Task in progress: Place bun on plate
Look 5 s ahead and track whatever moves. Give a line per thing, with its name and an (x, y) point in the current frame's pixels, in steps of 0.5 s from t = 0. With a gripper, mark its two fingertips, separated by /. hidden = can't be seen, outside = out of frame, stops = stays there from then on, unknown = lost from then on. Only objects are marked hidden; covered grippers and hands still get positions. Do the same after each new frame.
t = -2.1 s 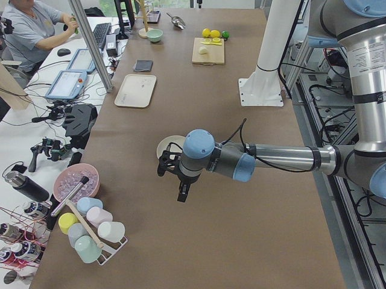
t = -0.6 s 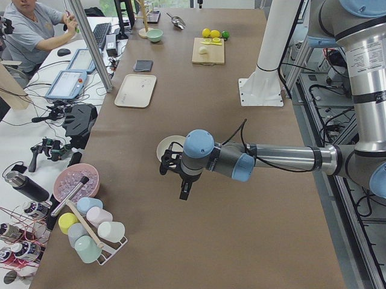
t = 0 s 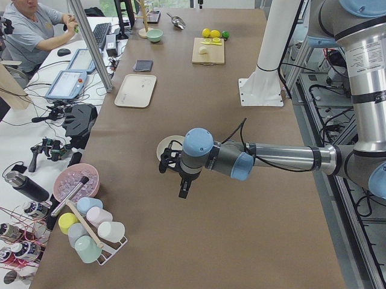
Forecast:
cream round plate: (175, 152) (175, 152) (175, 152) (175, 152) (175, 152) (175, 152) (175, 152) (175, 152) (175, 152) (175, 152) (177, 140)
left gripper: (182, 198)/(183, 195) (182, 198)/(183, 195) (182, 197)/(183, 194) (182, 195)/(183, 192) (183, 193)/(183, 190) (181, 189)/(181, 186) (177, 184)/(178, 180) (175, 182)/(175, 178) (172, 181)/(173, 177) (171, 178)/(172, 175) (174, 162)/(175, 159)
right gripper: (200, 9)/(201, 8) (200, 9)/(201, 8) (200, 10)/(201, 9) (201, 10)/(201, 9) (201, 11)/(201, 9) (201, 11)/(201, 10) (201, 12)/(201, 11) (200, 15)/(201, 13) (199, 19)/(200, 17) (198, 22)/(199, 20) (198, 25)/(199, 23)

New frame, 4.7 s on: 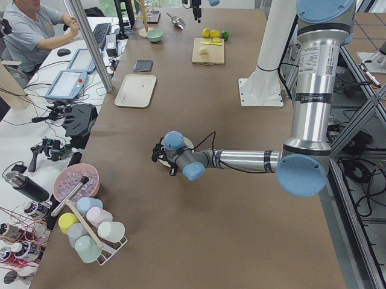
cream round plate: (175, 152) (180, 130) (184, 108) (189, 97) (194, 89) (197, 86) stops
small pale bun: (203, 50) (203, 50) (203, 50) (203, 50) (203, 50) (203, 50) (203, 50) (202, 50) (201, 52) (200, 63) (199, 72)
left gripper: (172, 176)/(173, 173) (177, 151)/(177, 148) (181, 125)/(182, 123) (188, 112)/(188, 110) (195, 103)/(196, 101) (199, 99)/(200, 97) (200, 100)/(201, 98) (200, 100)/(201, 98) (197, 104)/(198, 102) (189, 121)/(190, 118) (185, 131)/(185, 128)
right gripper: (198, 23)/(199, 21) (198, 26)/(198, 24) (197, 29)/(198, 28) (200, 38)/(200, 35) (203, 47)/(204, 45) (205, 52)/(205, 49) (205, 53)/(205, 50) (204, 53)/(204, 50) (202, 54)/(202, 51) (202, 65)/(202, 62) (202, 74)/(202, 71)

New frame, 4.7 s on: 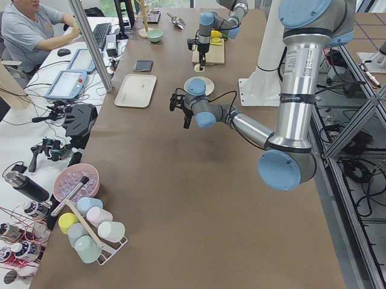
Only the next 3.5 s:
small pale bun: (199, 68) (199, 74) (200, 81) (200, 85) stops
left gripper: (186, 128)/(186, 126) (184, 133)/(184, 130) (182, 137)/(182, 135) (180, 140)/(181, 138) (180, 140)/(181, 137) (176, 154)/(177, 151) (174, 181)/(177, 178) (173, 209)/(177, 205)
right gripper: (201, 70)/(201, 67) (202, 77)/(202, 73) (202, 83)/(202, 80) (202, 87)/(202, 84) (201, 85)/(202, 82) (193, 59)/(194, 56) (191, 36)/(191, 34) (188, 13)/(189, 12)

